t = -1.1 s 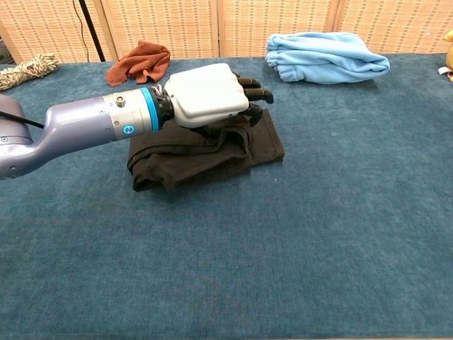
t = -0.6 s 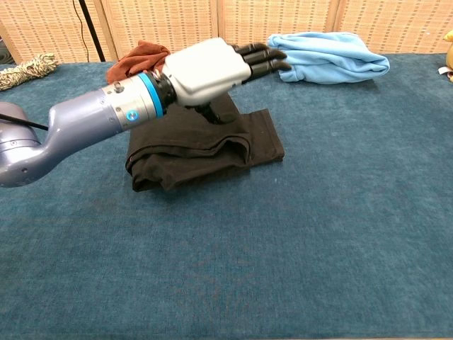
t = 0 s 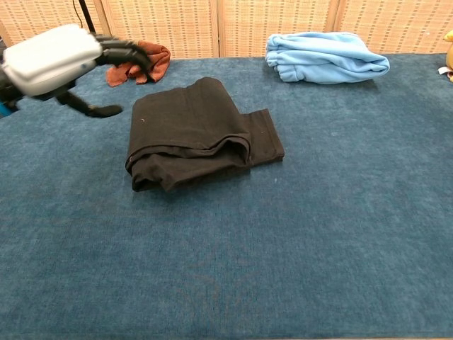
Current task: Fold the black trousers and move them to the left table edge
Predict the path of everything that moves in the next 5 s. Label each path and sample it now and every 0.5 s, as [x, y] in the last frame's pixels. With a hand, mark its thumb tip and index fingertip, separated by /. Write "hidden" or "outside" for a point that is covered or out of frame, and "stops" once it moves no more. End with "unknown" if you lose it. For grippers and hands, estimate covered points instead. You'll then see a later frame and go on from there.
black trousers: [198, 137] [198, 137] [198, 137] [199, 138] [200, 138] [200, 139] [200, 139] [195, 135] [172, 129] [102, 131] [42, 150]
white five-fingered robot hand: [122, 109]/[151, 78] [99, 146]/[130, 116] [125, 161]/[161, 128] [135, 164]/[168, 135] [139, 164]/[174, 136] [144, 162]/[174, 139] [146, 157]/[167, 141] [138, 144]/[152, 130] [105, 125]/[120, 110] [34, 115]/[52, 98] outside

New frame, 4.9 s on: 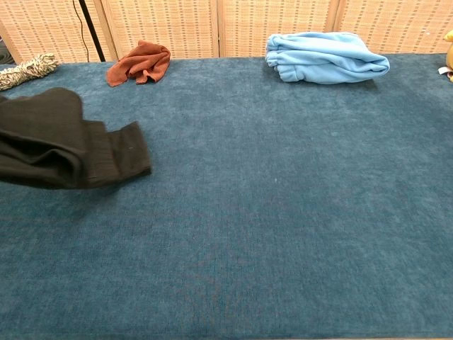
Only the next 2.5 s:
black trousers: [51, 143] [13, 174] [9, 186] [10, 193] stops

